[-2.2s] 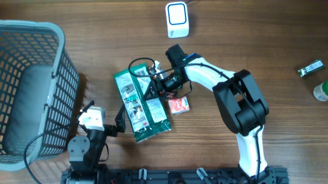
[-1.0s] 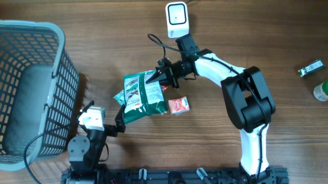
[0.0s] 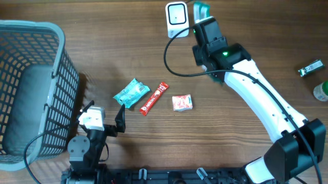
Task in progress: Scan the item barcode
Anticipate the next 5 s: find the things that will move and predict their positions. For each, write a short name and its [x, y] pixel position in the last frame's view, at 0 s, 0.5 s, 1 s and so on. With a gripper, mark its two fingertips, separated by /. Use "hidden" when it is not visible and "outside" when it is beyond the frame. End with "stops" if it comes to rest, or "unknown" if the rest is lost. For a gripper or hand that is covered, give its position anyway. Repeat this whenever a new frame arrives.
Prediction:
green glove package: [209, 43] [209, 30] [203, 27] [204, 28] [250, 41] [288, 51] [285, 54] stops
small pink and white packet: [182, 103] [182, 103] [182, 103] [182, 103] [182, 103] [182, 103] [182, 103] [179, 101] [167, 90] [155, 86] [157, 69]
small green and white gum pack: [311, 68] [311, 68] [311, 68] [311, 68] [313, 70] [326, 80] stops
small bottle with green cap: [322, 91] [322, 91] [322, 91] [322, 91] [322, 91] [326, 98] stops
robot's right gripper: [210, 44]/[210, 44] [216, 17]/[216, 17] [199, 29]/[199, 28] [198, 32]/[198, 32] [257, 38]/[257, 38] [265, 52]/[290, 51] [186, 86]/[210, 89] [182, 107]/[190, 107] [181, 86]/[183, 86] [158, 80]/[158, 77] [156, 87]/[156, 84]

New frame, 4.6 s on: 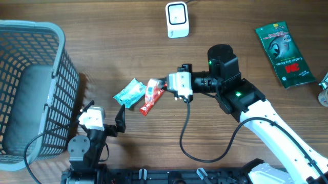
small pink and white packet: [153, 90] [158, 64] [162, 38] [166, 19] [169, 7] hidden hidden [310, 106] stops
red coffee stick sachet: [154, 98] [154, 98] [154, 98] [154, 98] [154, 98] [154, 98] [154, 98] [154, 98] [155, 99] [156, 101] [171, 103]
robot's right gripper: [156, 86]/[156, 83] [159, 84]/[160, 81] [157, 53]/[158, 54] [167, 8]/[167, 11] [167, 19]/[167, 21] [258, 54]/[259, 57] [304, 90]/[306, 104] [208, 59]/[222, 74] [155, 90]/[171, 76] [166, 94]/[166, 94] [174, 105]/[175, 105]

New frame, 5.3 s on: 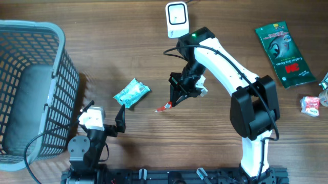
red coffee stick sachet: [166, 107] [174, 114] [176, 107] [178, 103] [178, 104] [173, 104] [158, 106] [144, 108] [150, 89] [153, 94] [151, 85]
robot's right gripper: [172, 105]/[173, 106] [186, 115]/[187, 115] [200, 76]/[208, 94] [168, 98]/[190, 92] [168, 100]/[185, 85] [174, 113]/[184, 97] [180, 116]/[180, 116] [141, 109]/[142, 109] [147, 88]/[147, 88] [150, 93]/[150, 94] [148, 82]/[148, 83]

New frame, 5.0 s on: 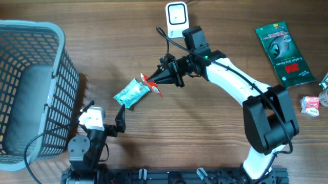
green glove package: [285, 54] [285, 54] [285, 54] [285, 54] [286, 54] [289, 53] [292, 52] stops
red coffee stick sachet: [151, 85] [161, 75] [186, 35] [181, 17] [252, 51] [280, 78] stops
teal wipes packet: [132, 93] [132, 93] [132, 93] [132, 93] [132, 93] [132, 93] [132, 93] [138, 95] [152, 98] [167, 102] [171, 101]
robot's right gripper: [148, 82]/[148, 83] [164, 71]/[165, 72] [197, 23]/[197, 24] [193, 7]/[193, 8] [263, 45]/[264, 45] [276, 74]/[297, 73] [204, 35]/[223, 41] [118, 84]/[139, 97] [129, 98]/[130, 98] [174, 103]/[196, 93] [163, 97]/[163, 97]

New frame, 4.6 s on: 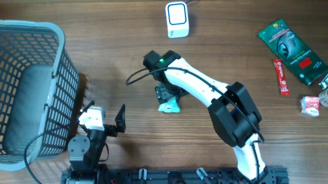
teal wipes packet: [170, 103] [172, 101] [174, 100] [175, 99] [177, 100] [178, 100] [178, 100] [177, 98] [178, 88] [192, 73] [194, 26]
robot's right gripper: [167, 100]/[188, 92] [157, 100]/[157, 100] [186, 105]/[187, 105] [170, 91]/[170, 91] [174, 98]/[174, 98] [174, 95]/[195, 110] [175, 98]/[195, 107] [180, 102]/[192, 106] [181, 90]/[181, 90] [195, 83]/[196, 83] [202, 28]/[204, 27]

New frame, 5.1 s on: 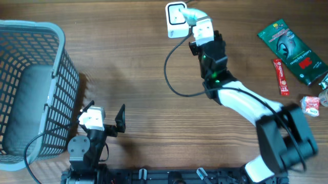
teal wipes packet: [194, 15] [186, 4] [254, 18] [322, 33] [315, 52] [309, 67] stops
robot's right gripper: [203, 22]/[204, 22] [190, 6]/[191, 5] [199, 11]/[199, 11] [327, 36]/outside [298, 55]/[325, 59] [317, 8]/outside [307, 41]/outside [316, 100]/outside [286, 119]/outside [268, 172]/outside [242, 101]/[283, 87]

